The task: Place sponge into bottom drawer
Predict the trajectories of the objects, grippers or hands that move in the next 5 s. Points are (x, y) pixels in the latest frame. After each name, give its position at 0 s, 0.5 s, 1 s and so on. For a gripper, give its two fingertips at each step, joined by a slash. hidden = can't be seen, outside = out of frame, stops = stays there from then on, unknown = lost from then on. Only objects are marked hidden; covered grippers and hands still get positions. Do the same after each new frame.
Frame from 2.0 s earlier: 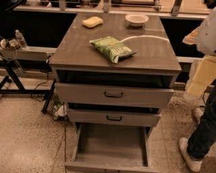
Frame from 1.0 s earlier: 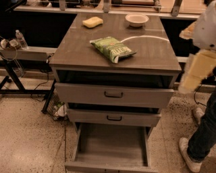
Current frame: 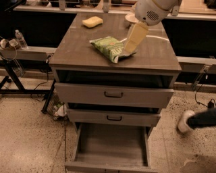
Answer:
robot gripper with yellow fingers: (125, 54)/(132, 10) (108, 40)/(120, 9) (90, 24)/(99, 3) (89, 23)/(98, 3) (83, 26)/(95, 7) (79, 29)/(93, 12) (79, 31)/(93, 14) (80, 32)/(94, 17) (80, 32)/(93, 18) (76, 28)/(92, 16) (74, 25)/(91, 16)

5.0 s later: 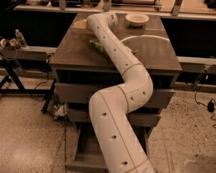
robot gripper with yellow fingers: (74, 25)/(91, 16) (76, 28)/(91, 17) (76, 28)/(91, 17) (79, 26)/(89, 17) (82, 22)/(86, 17) (83, 16)/(85, 14) (88, 10)/(90, 8) (93, 6)/(95, 4) (91, 8)/(94, 5) (84, 13)/(91, 7) (79, 18)/(90, 10)

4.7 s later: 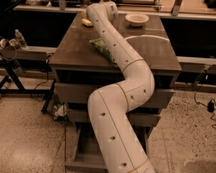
yellow sponge: (92, 21) (92, 21) (92, 21) (91, 21) (90, 20) (89, 20) (89, 20) (89, 20) (89, 20) (89, 21) (88, 24)
green chip bag: (112, 49) (113, 49) (113, 48) (113, 48) (114, 47) (115, 47) (114, 47) (113, 48) (113, 48) (113, 50) (113, 54)
robot gripper with yellow fingers: (82, 15)/(90, 8) (78, 20)/(89, 11) (74, 26)/(89, 14) (72, 29)/(89, 16) (76, 27)/(87, 17) (81, 22)/(86, 18) (83, 19)/(85, 16) (85, 12)/(87, 10) outside outside outside

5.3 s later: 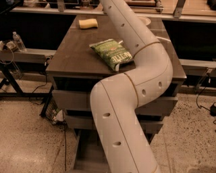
robot gripper with yellow fingers: outside outside (76, 5)/(92, 0) (76, 6)/(92, 1) (74, 13)/(91, 5) (72, 20)/(89, 10) (72, 22)/(89, 12) (71, 24)/(88, 13) (71, 25)/(87, 15) (72, 27)/(87, 16) (75, 28)/(86, 18)

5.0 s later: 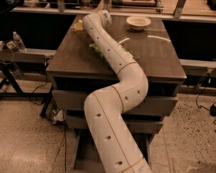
yellow sponge: (88, 24) (87, 24) hidden hidden hidden (115, 13) (120, 10) (126, 6) (127, 6) (137, 5) (148, 3)
robot gripper with yellow fingers: (75, 28)/(86, 18) (79, 26)/(85, 19) (85, 22)/(88, 17) (92, 16)/(95, 12) (100, 10)/(102, 7) (108, 8)/(111, 5) (116, 4)/(119, 1) (125, 1)/(127, 0) (125, 1)/(127, 0) outside outside

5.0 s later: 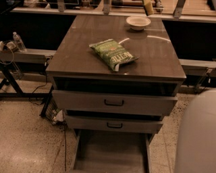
yellow sponge: (148, 3) (165, 15) (177, 40) (177, 49) (182, 66) (189, 89) (185, 113) (179, 131) (171, 140) (164, 140) (143, 140)
robot gripper with yellow fingers: outside (171, 6)/(169, 2) (176, 28)/(175, 24) (176, 37)/(175, 33) (180, 55)/(179, 51) (185, 77)/(184, 73) (181, 101)/(180, 96) (174, 119)/(173, 114) (167, 128)/(166, 123) (160, 128)/(159, 123) (141, 129)/(140, 125)

